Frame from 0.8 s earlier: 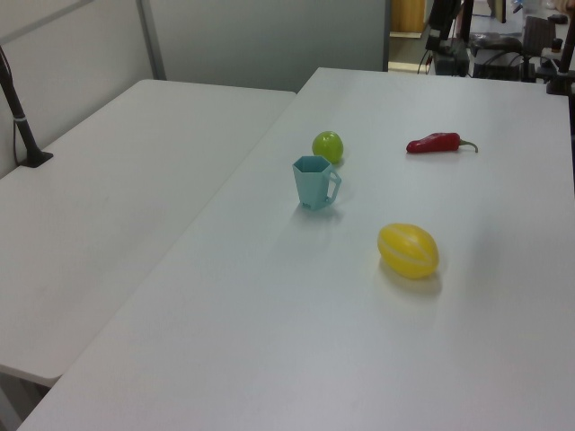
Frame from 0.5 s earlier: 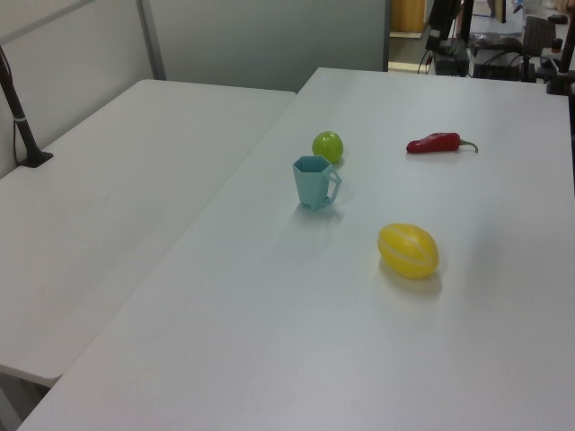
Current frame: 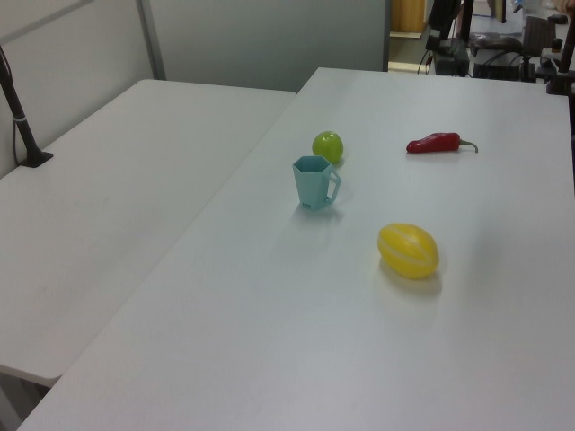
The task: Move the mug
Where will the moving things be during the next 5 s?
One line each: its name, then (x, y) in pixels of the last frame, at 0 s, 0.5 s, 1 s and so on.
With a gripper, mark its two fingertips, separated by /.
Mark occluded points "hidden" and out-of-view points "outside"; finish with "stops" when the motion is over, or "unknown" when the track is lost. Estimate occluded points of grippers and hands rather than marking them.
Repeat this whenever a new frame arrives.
light blue hexagonal mug: (314, 182) (314, 182) (314, 182) (314, 182) (314, 182) (314, 182) (314, 182) (314, 182) (314, 182) (314, 181) (317, 147)
gripper: (441, 40)/(431, 50) (439, 45)/(427, 55) (419, 63)/(405, 74) (392, 96)/(377, 111) (375, 118)/(359, 130) (360, 139)/(344, 151) (351, 160)/(335, 173) (347, 176)/(332, 190) (341, 184)/(334, 192) (339, 186)/(335, 191) (336, 163)/(331, 167)

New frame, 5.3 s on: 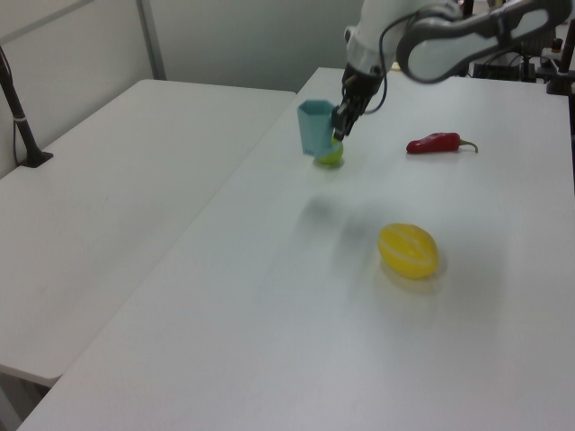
light blue hexagonal mug: (319, 127) (359, 89) (414, 88) (456, 117) (452, 154) (452, 172) stops
gripper: (344, 135)/(338, 139) (387, 90)/(382, 94) (443, 85)/(441, 90) (486, 111)/(486, 116) (480, 151)/(480, 156) (478, 172)/(478, 178) (476, 172)/(475, 178) (481, 169)/(479, 187) (485, 138)/(481, 156) (496, 58)/(489, 69) (489, 34)/(474, 43)

